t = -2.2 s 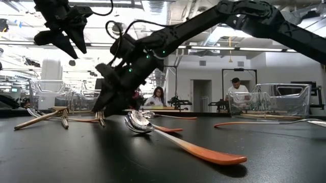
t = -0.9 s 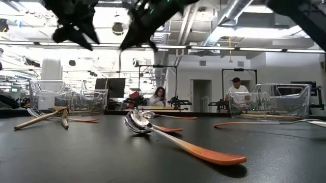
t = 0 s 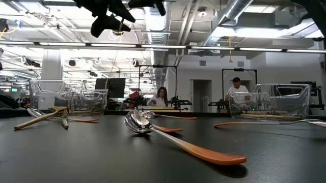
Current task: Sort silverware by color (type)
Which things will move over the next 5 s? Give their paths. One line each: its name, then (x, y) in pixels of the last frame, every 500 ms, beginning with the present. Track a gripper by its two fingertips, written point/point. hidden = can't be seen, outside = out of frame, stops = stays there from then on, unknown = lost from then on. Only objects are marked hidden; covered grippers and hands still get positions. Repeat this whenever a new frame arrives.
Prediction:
gold fork: (121, 25) (110, 50) (98, 80) (86, 110) stops
gold fork: (64, 120) (64, 120) (64, 120) (64, 120) (64, 120) (67, 120) (72, 120) (76, 120) (86, 120) stops
robot's left gripper: (131, 30)/(135, 22) (118, 45)/(118, 44) (90, 69)/(91, 69) (83, 74)/(89, 72) (77, 62)/(83, 59) (66, 52)/(73, 47) (60, 54)/(66, 49) (54, 55)/(60, 51) (57, 58)/(64, 53) (52, 94)/(69, 92) (53, 122)/(69, 122)
robot's right gripper: (129, 4)/(129, 4) (134, 17)/(137, 20) (137, 25)/(141, 30) (137, 33)/(142, 38) (116, 57)/(122, 64) (65, 78)/(74, 86) (50, 91)/(59, 99) (58, 108)/(69, 115) (129, 47)/(137, 50) (171, 21)/(176, 24) (182, 16)/(185, 18)

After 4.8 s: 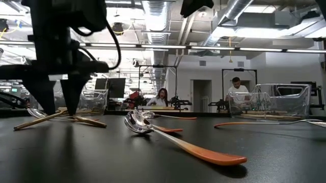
gold fork: (43, 118) (41, 119) (39, 67) (73, 63) (73, 97) (72, 111) stops
gold fork: (87, 120) (89, 120) (90, 120) (90, 120) (90, 120) (90, 120) (90, 120) (90, 120) (90, 120) (89, 120) (92, 115)
robot's left gripper: (53, 116)/(71, 116) (58, 121)/(60, 121) (66, 73)/(66, 73) (79, 66)/(79, 66) (80, 79)/(83, 79) (90, 73)/(96, 71) (97, 70)/(96, 69) (85, 95)/(82, 95) (82, 103)/(76, 102) (73, 114)/(65, 116) (72, 119)/(70, 120)
robot's right gripper: (180, 14)/(183, 17) (186, 18)/(188, 20) (191, 16)/(194, 19) (189, 18)/(192, 22) (188, 28)/(193, 33) (192, 32)/(198, 36) (194, 36)/(198, 39) (195, 31)/(199, 35) (198, 27)/(202, 31) stops

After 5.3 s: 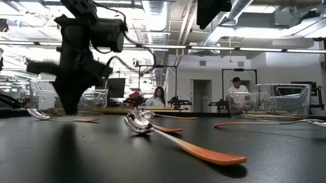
gold fork: (94, 110) (84, 111) (74, 111) stops
orange-handled silver fork: (275, 123) (275, 123) (275, 123) (275, 123) (275, 123) (275, 123) (275, 123) (265, 117) (202, 59) (140, 2) (141, 4)
robot's left gripper: (69, 114)/(69, 114) (84, 76)/(84, 76) (62, 74)/(64, 74) (77, 70)/(83, 67) (100, 57)/(103, 51) (103, 58)/(105, 49) (100, 56)/(101, 48) (95, 60)/(95, 51) (121, 16)/(119, 3) outside outside
robot's right gripper: (198, 26)/(202, 30) (197, 28)/(200, 32) (191, 27)/(195, 31) (195, 30)/(199, 34) (222, 73)/(228, 76) (253, 100)/(261, 102) (284, 132)/(290, 132) (264, 127)/(265, 127) (143, 5)/(144, 6) outside outside

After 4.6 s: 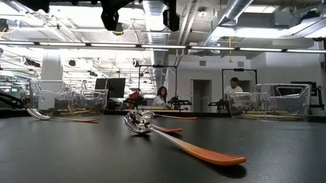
orange-handled silver fork: (140, 2) (134, 10) (110, 35) hidden hidden hidden hidden hidden hidden hidden hidden
robot's left gripper: outside outside (108, 37)/(108, 36) (34, 30)/(35, 30) outside outside outside (14, 56)/(23, 48) (12, 54)/(22, 45) (12, 54)/(23, 45) (18, 53)/(29, 44)
robot's right gripper: outside outside (152, 6)/(158, 19) (170, 30)/(175, 38) (166, 41)/(170, 50) (157, 86)/(167, 95) (140, 96)/(153, 102) (164, 102)/(169, 103) (163, 117)/(166, 116) (166, 117)/(166, 117) (166, 110)/(167, 111)

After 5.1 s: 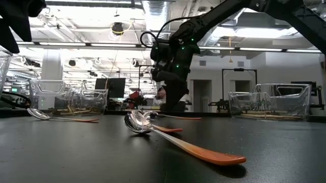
orange-handled silver spoon: (171, 116) (172, 117) (177, 117) (188, 119) (190, 119) (197, 115) (158, 61) (124, 31) (120, 30) hidden hidden
orange-handled silver fork: (169, 116) (170, 116) (175, 117) (185, 118) (186, 118) (192, 115) (165, 109) (150, 114) stops
robot's left gripper: (19, 53)/(30, 43) (28, 52)/(39, 42) (33, 53)/(44, 44) (34, 53)/(45, 43) (36, 51)/(46, 42) (37, 52)/(46, 42) (41, 50)/(50, 40) (76, 29)/(82, 18) (87, 12)/(92, 1) (99, 21)/(109, 8) (105, 22)/(106, 22)
robot's right gripper: (167, 111)/(168, 111) (165, 111)/(166, 111) (181, 119)/(182, 120) (185, 109)/(186, 109) (177, 118)/(184, 118) (186, 122)/(186, 122) (145, 62)/(145, 62) (110, 15)/(110, 16) (113, 26)/(114, 27) stops

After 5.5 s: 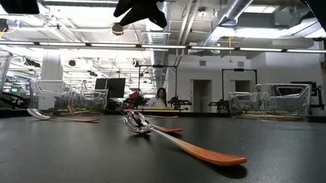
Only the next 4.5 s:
orange-handled silver spoon: (154, 125) (154, 125) (157, 125) (164, 124) (161, 97) (144, 35) (148, 24) (148, 20) (143, 29) hidden
robot's left gripper: outside outside outside (21, 23)/(17, 4) (51, 23)/(51, 9) (105, 4)/outside (128, 7)/outside (134, 11)/(136, 7) (120, 18)/(120, 18) outside
robot's right gripper: (116, 18)/(122, 27) (129, 33)/(136, 41) (142, 113)/(151, 114) (150, 131)/(156, 131) (147, 75)/(147, 75) (137, 28)/(137, 28) (141, 19)/(141, 19) (142, 15)/(142, 15) (136, 5)/(140, 7) (126, 12)/(130, 17)

